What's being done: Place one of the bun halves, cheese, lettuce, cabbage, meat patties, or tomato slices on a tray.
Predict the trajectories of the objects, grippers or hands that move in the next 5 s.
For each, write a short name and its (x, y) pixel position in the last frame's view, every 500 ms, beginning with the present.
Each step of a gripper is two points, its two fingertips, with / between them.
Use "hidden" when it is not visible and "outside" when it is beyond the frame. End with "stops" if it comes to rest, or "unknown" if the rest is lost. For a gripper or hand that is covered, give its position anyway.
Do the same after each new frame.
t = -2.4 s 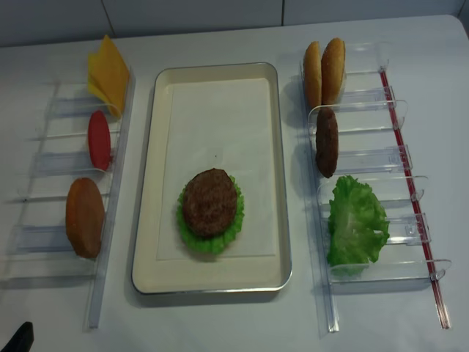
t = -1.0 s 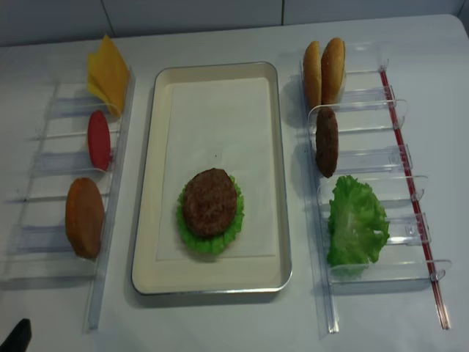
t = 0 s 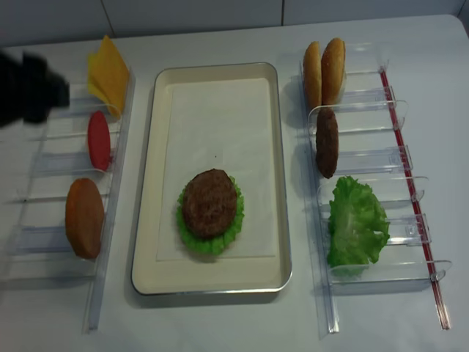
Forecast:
orange cheese slice: (111, 74) (111, 74) (111, 74) (111, 74) (111, 74) (111, 75) (101, 26) (125, 44) (165, 109) (205, 177) (210, 188)
black robot gripper: (66, 101)/(64, 85) (79, 50)/(80, 33) (100, 38)/(102, 16) (112, 54)/(115, 31) (111, 59)/(118, 36) (110, 62)/(119, 39) (94, 14)/(98, 6) (119, 38)/(119, 27) (160, 105)/(159, 95) (202, 176)/(200, 167) (205, 188)/(203, 179)

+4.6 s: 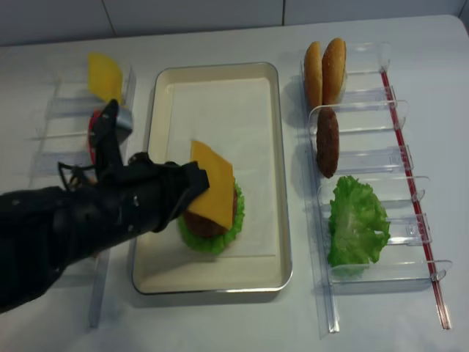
orange cheese slice: (210, 186) (210, 188) (210, 191) (209, 193) (207, 197) stops
black robot gripper: (207, 185)/(204, 176) (205, 189)/(203, 180) (204, 193)/(202, 183) (201, 197)/(201, 184) (197, 202)/(199, 181) (193, 206)/(197, 177) (179, 186)/(186, 141) (132, 153)/(138, 101) (99, 105)/(102, 54) (103, 103)/(106, 57) (71, 109)/(69, 73)

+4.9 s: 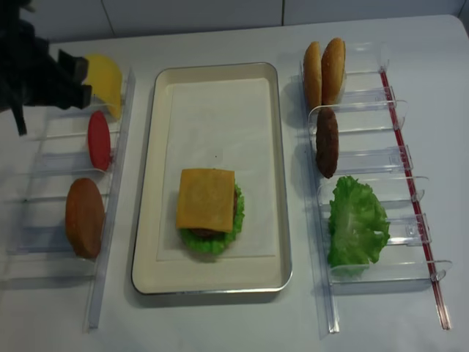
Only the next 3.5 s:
black robot gripper: (88, 98)/(86, 65) (18, 147)/(15, 100) outside outside (22, 334)/(0, 339) (24, 318)/(0, 326) stops

